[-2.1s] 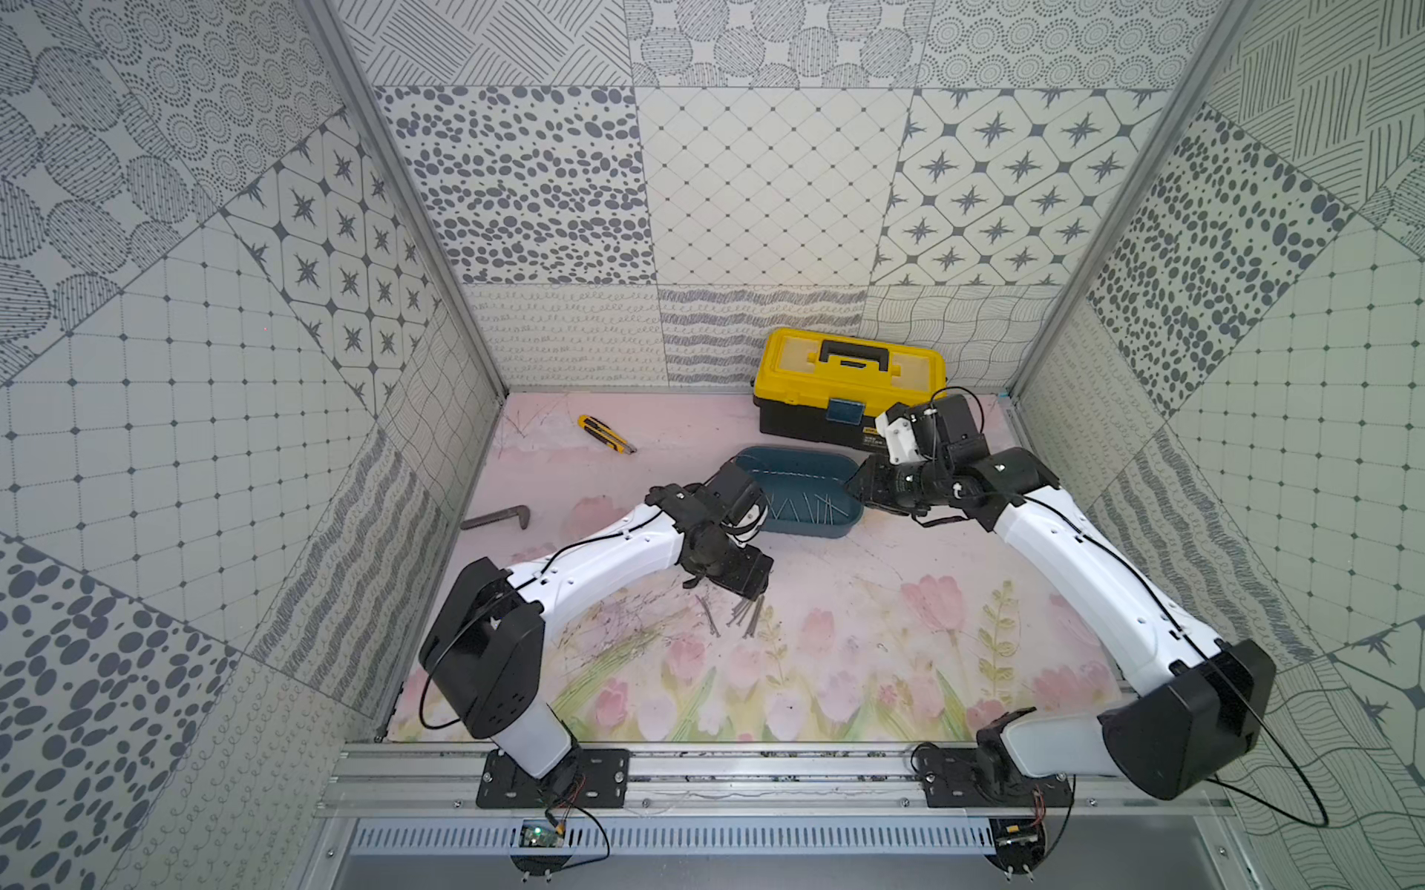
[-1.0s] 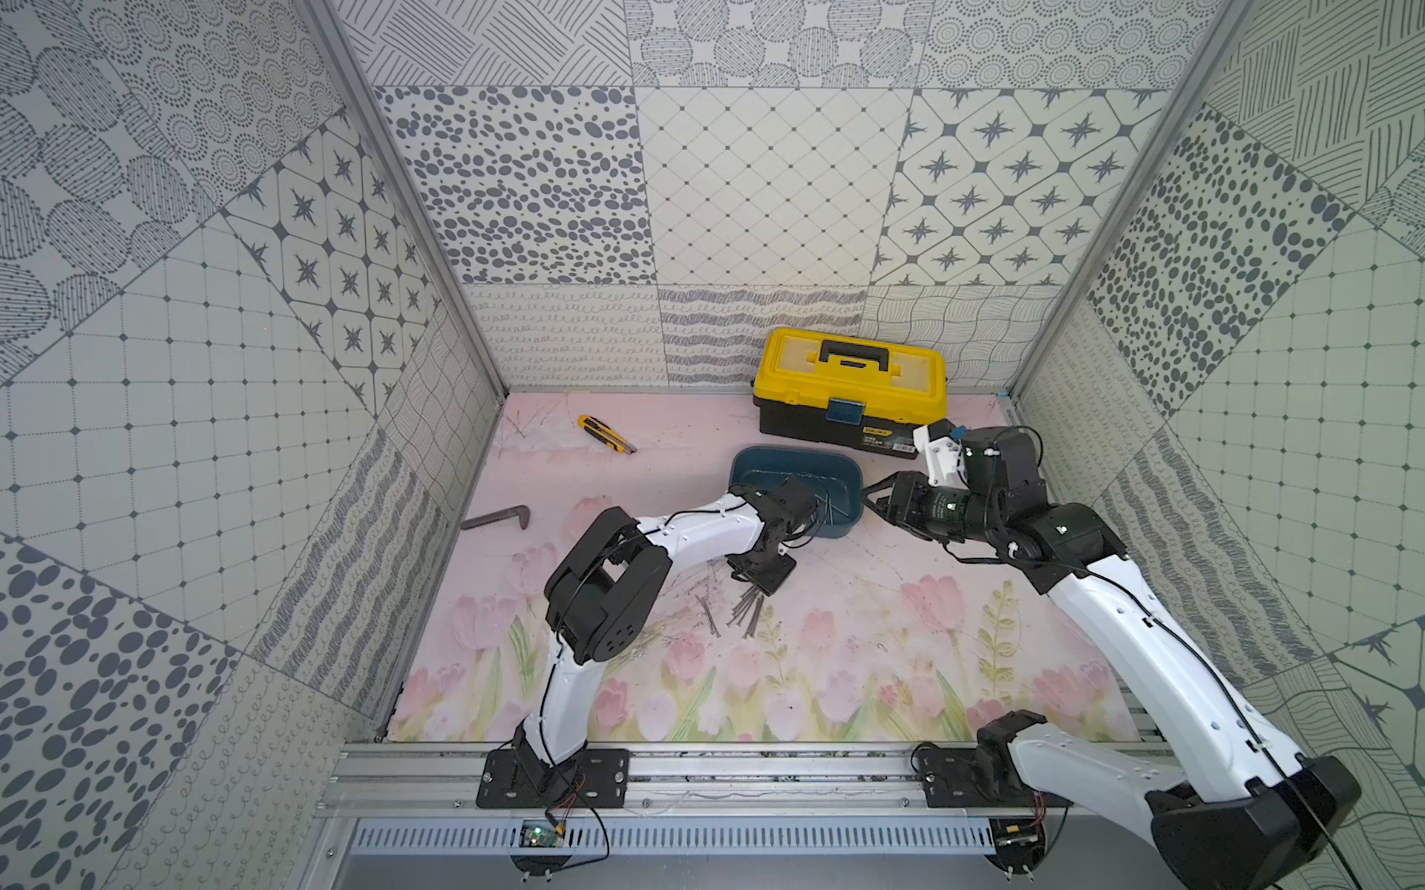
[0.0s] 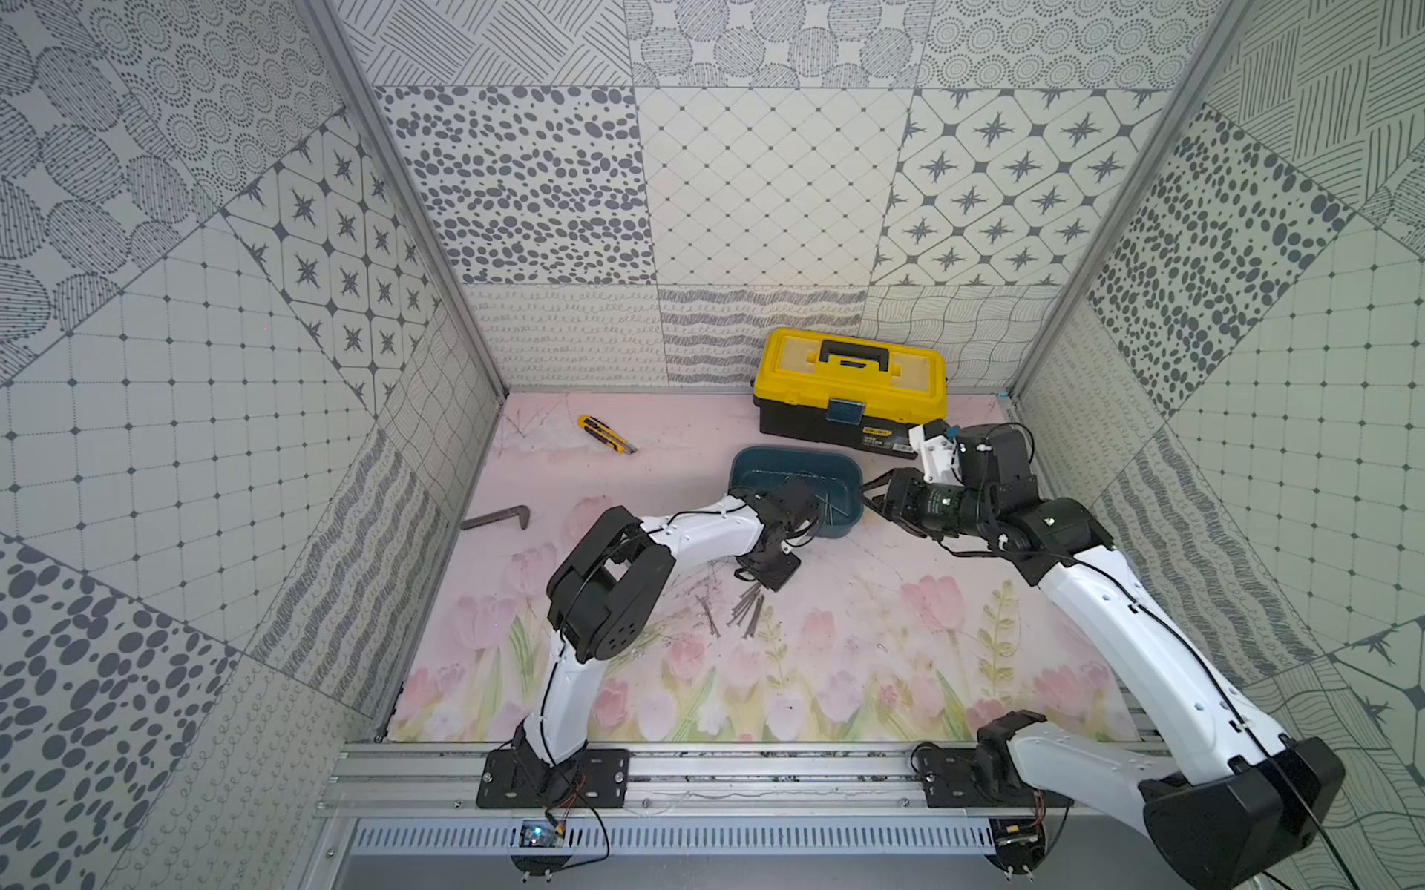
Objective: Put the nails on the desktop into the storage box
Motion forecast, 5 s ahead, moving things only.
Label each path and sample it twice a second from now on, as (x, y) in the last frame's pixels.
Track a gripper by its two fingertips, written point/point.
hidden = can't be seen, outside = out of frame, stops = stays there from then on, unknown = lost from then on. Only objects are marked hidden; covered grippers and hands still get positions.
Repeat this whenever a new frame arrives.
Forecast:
thin steel nail: (746, 599) (746, 599) (746, 599) (741, 590) (716, 541) (708, 489) (727, 457) (719, 474) (674, 563) stops
left gripper: (770, 592)/(779, 587) (767, 592)/(776, 587) (764, 590)/(771, 587) (753, 584)/(760, 582) (721, 531)/(728, 528) (708, 477)/(712, 472) (727, 450)/(729, 443) (730, 443)/(733, 436) (721, 457)/(727, 446) (686, 515)/(696, 504) (651, 573)/(666, 563)
right gripper: (857, 487)/(866, 507) (857, 489)/(866, 509) (857, 489)/(866, 510) (857, 489)/(866, 510) (834, 487)/(845, 506) (761, 496)/(781, 514) (729, 464)/(752, 484) (722, 454)/(742, 473) (726, 466)/(747, 483) (738, 479)/(761, 496) (750, 493)/(775, 509)

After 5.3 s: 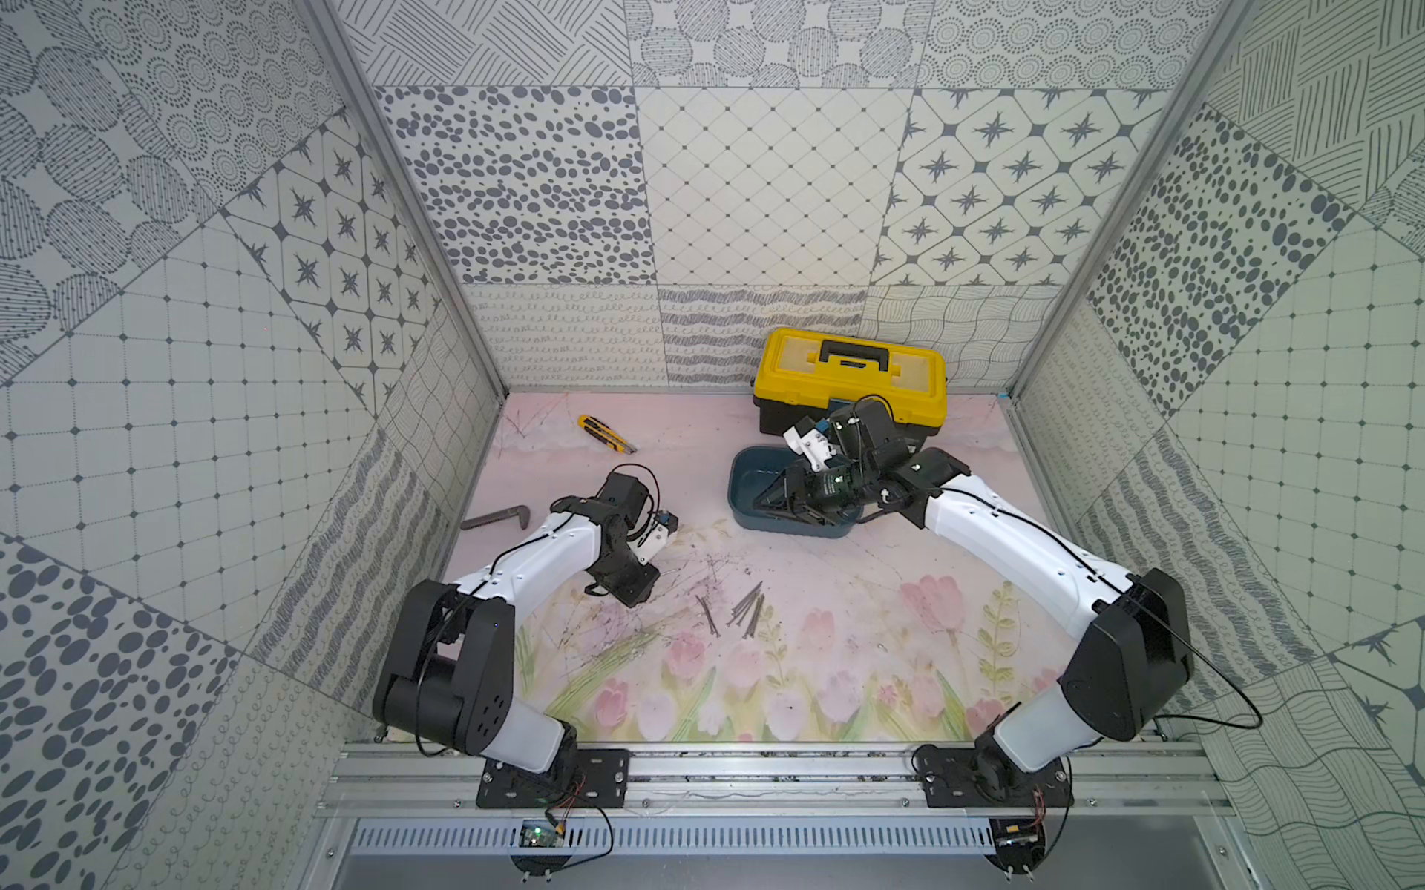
thin steel nail: (670, 565) (670, 565) (670, 565) (671, 565) (674, 561) (687, 528) (709, 487) (721, 466) (724, 461) (724, 461) (743, 464)
left gripper: (630, 607)/(648, 599) (636, 587)/(655, 580) (639, 584)/(657, 578) (643, 586)/(658, 581) (652, 582)/(662, 578) (672, 549)/(678, 543) (705, 508)/(708, 502) (725, 485)/(726, 478) (730, 478)/(730, 472) stops
right gripper: (757, 501)/(784, 516) (758, 501)/(785, 516) (765, 498)/(792, 515) (773, 495)/(800, 513) (782, 488)/(809, 505) (765, 477)/(793, 498) (735, 472)/(765, 494) (712, 461)/(742, 481) (709, 456)/(736, 476) (713, 453)/(731, 468) (737, 453)/(745, 461)

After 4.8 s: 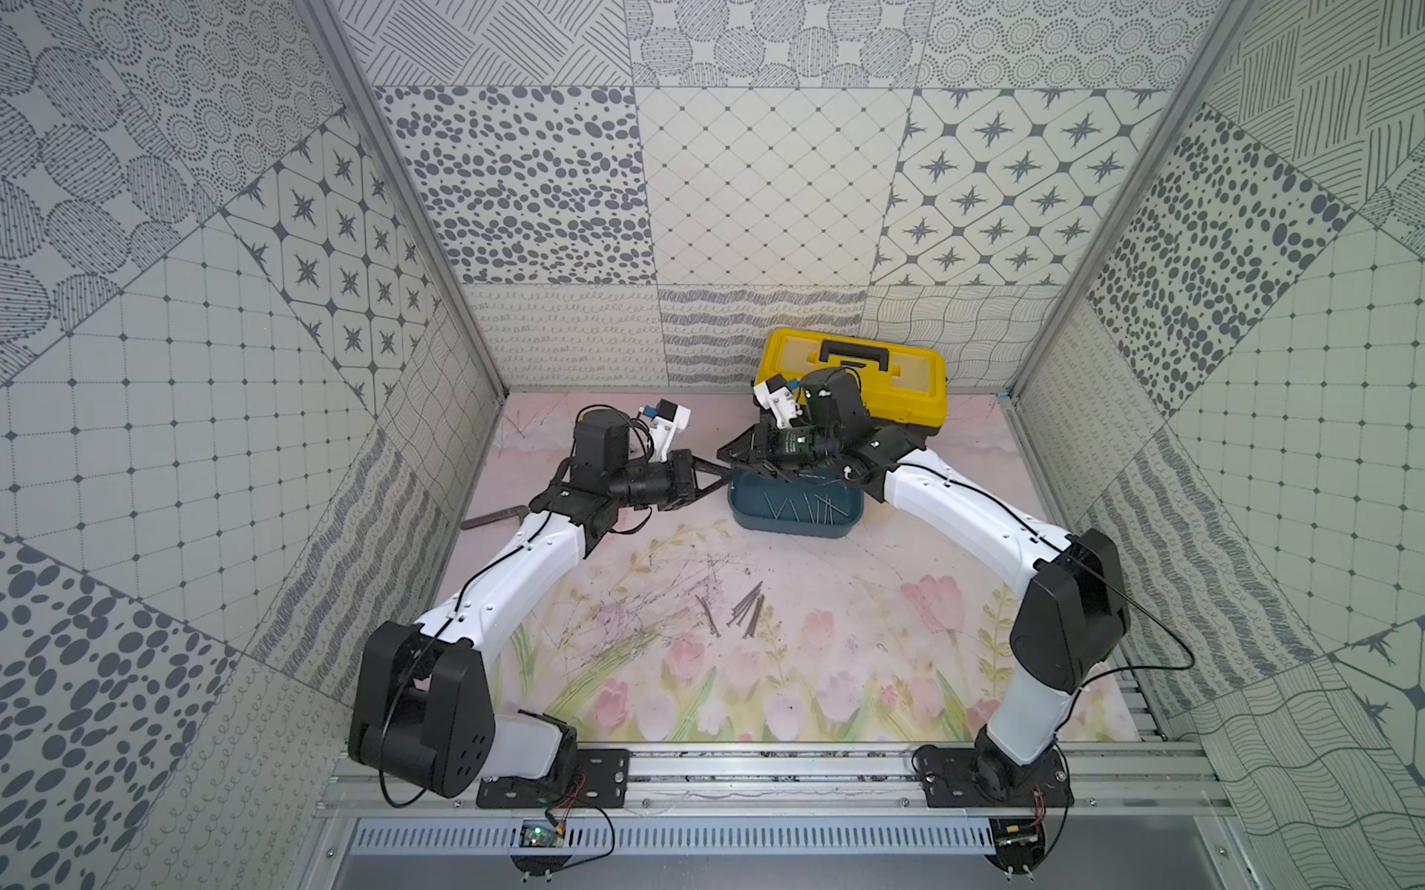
thin steel nail: (724, 463) (772, 467) (813, 473) (826, 492) (823, 502) stops
left gripper: (730, 481)/(730, 469) (708, 476)/(724, 453) (688, 481)/(718, 449) (677, 525)/(710, 489) (675, 533)/(708, 498) (678, 541)/(713, 510) (694, 560)/(729, 542) (692, 613)/(717, 603) (659, 661)/(692, 650) (675, 647)/(708, 639) (693, 647)/(723, 641)
right gripper: (717, 454)/(726, 463) (766, 453)/(774, 459) (809, 456)/(815, 461) (822, 481)/(828, 483) (819, 494)/(828, 496) (821, 497)/(836, 502) (817, 462)/(834, 480) (813, 503)/(835, 524) (790, 550)/(815, 572) stops

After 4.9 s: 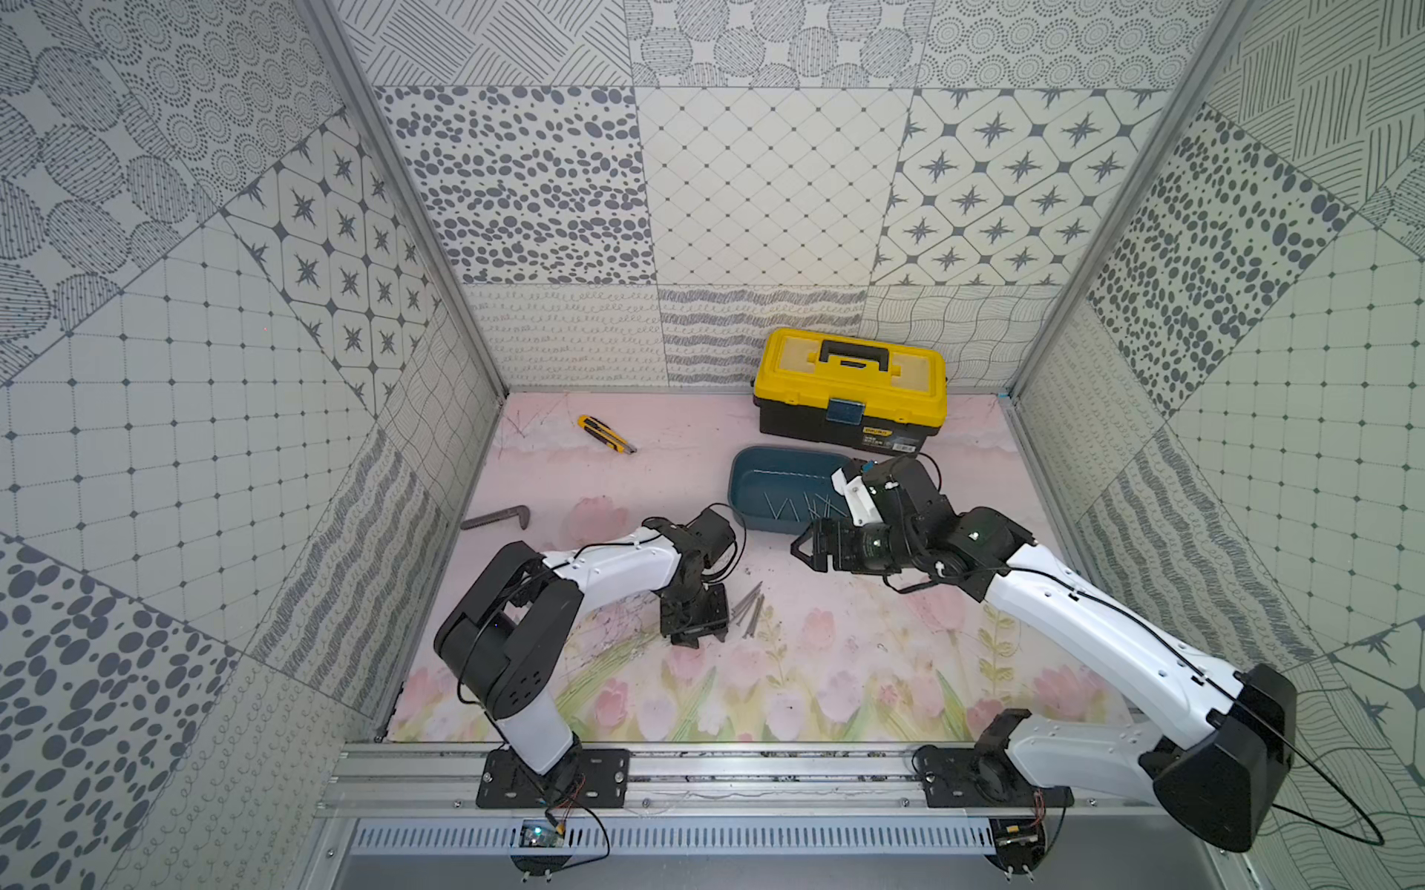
thin steel nail: hidden hidden (699, 623) (695, 614) (701, 594) (744, 534) (767, 507) (775, 505) (777, 492) (806, 478) (813, 494)
left gripper: (692, 647)/(724, 641) (697, 645)/(719, 641) (692, 639)/(704, 636) (690, 625)/(699, 623) (706, 603)/(717, 601) (749, 560)/(755, 555) (774, 539)/(777, 532) (781, 534)/(784, 527) (753, 530)/(786, 503) (692, 538)/(733, 514) (672, 565)/(710, 542)
right gripper: (790, 547)/(815, 572) (799, 545)/(824, 570) (797, 545)/(822, 570) (795, 545)/(819, 570) (788, 543)/(813, 567) (775, 516)/(803, 540) (763, 499)/(791, 523) (757, 494)/(781, 516) (773, 476)/(779, 485) (802, 458)/(808, 465) (809, 480)/(815, 484)

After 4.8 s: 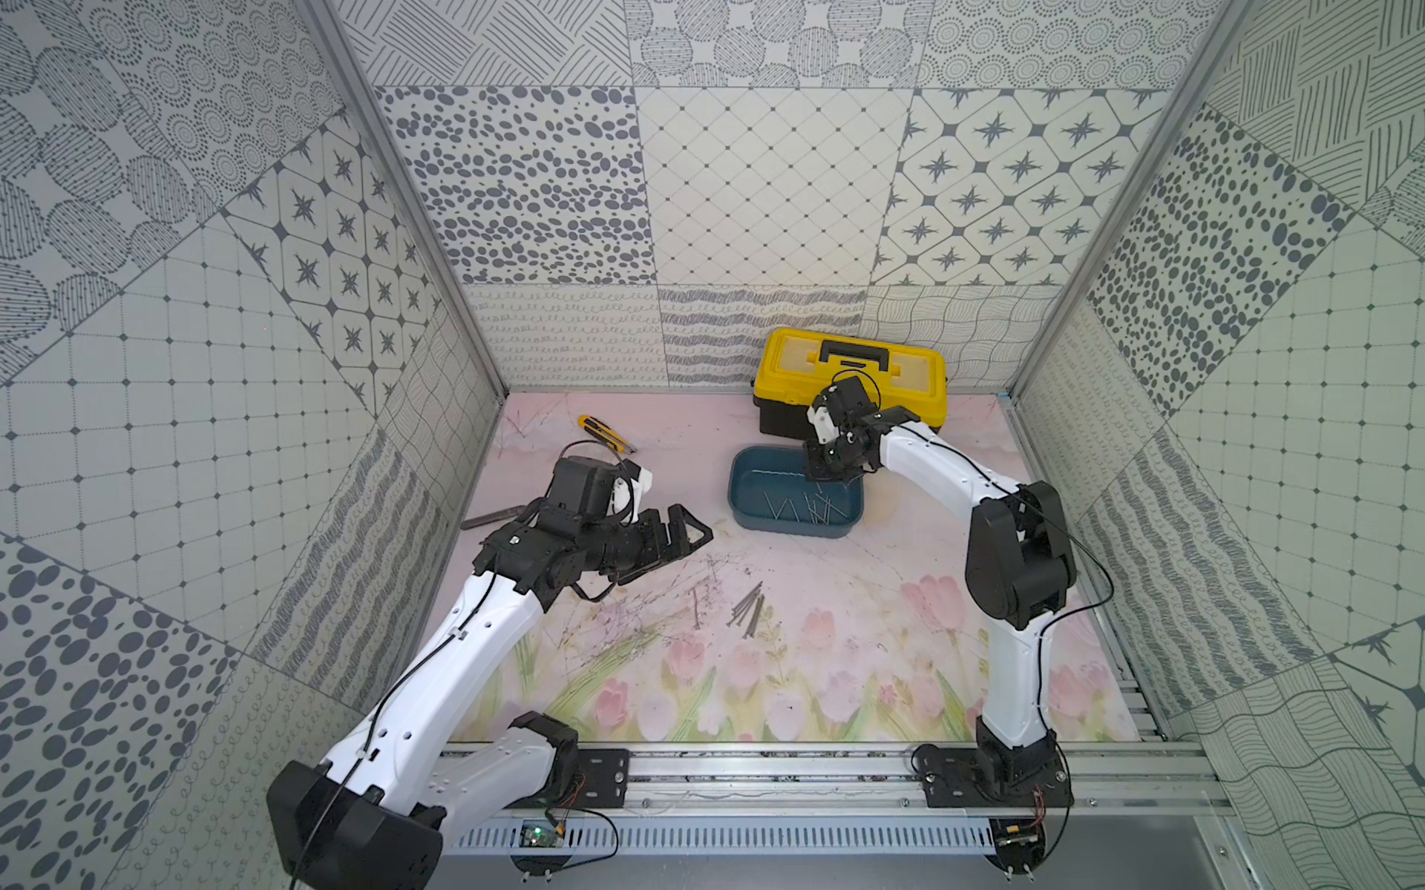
left gripper: (675, 561)/(712, 536) (668, 572)/(706, 550) (668, 574)/(706, 552) (665, 579)/(703, 557) (663, 583)/(699, 565) (665, 599)/(698, 584) (662, 616)/(699, 603) (657, 629)/(700, 616) (666, 625)/(706, 612) (671, 624)/(696, 616) (676, 623)/(689, 619)
right gripper: (806, 474)/(813, 478) (813, 489)/(819, 492) (817, 498)/(826, 501) (819, 503)/(834, 507) (818, 477)/(835, 488) (817, 482)/(834, 499) (794, 520)/(816, 536) (759, 555)/(785, 569) (750, 574)/(777, 587) stops

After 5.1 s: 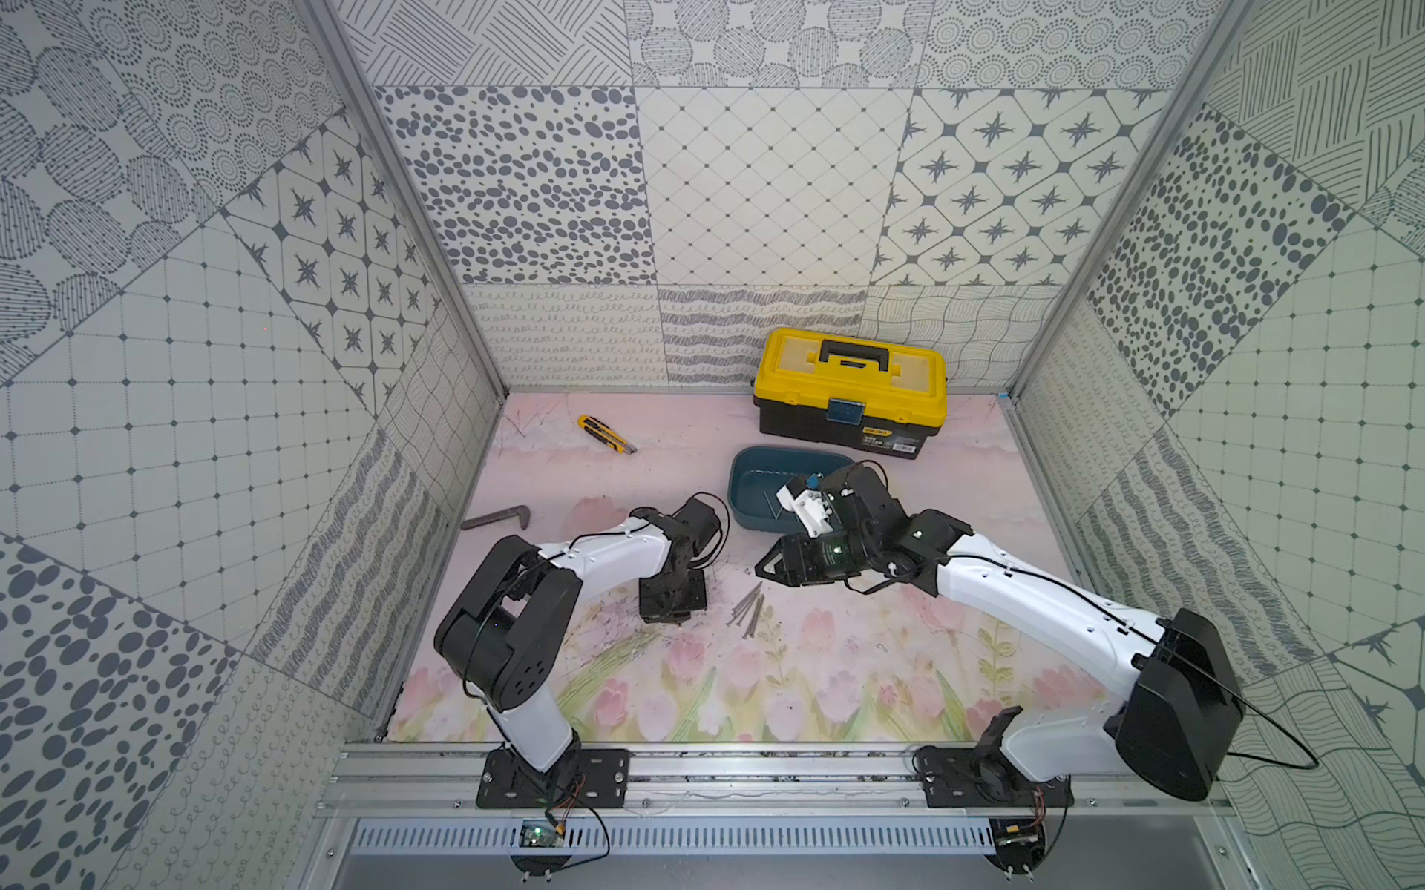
thin steel nail: hidden hidden (730, 572) (764, 530) (778, 513) (780, 509) (782, 506) (785, 504) (786, 492) (789, 472) (799, 461)
left gripper: (677, 623)/(688, 619) (690, 619)/(701, 614) (726, 590)/(733, 583) (762, 552)/(768, 545) (778, 535)/(782, 528) (780, 529)/(785, 522) (783, 529)/(789, 520) (787, 528)/(793, 517) (780, 523)/(796, 507) (760, 518)/(786, 497) (733, 518)/(762, 494)
right gripper: (755, 567)/(781, 585) (750, 552)/(779, 570) (773, 501)/(806, 521) (773, 472)/(806, 496) (771, 470)/(803, 494) (773, 475)/(801, 497) (775, 483)/(795, 500) (776, 491)/(790, 504) (780, 479)/(789, 488) (785, 453)/(791, 460) (793, 438)/(799, 445)

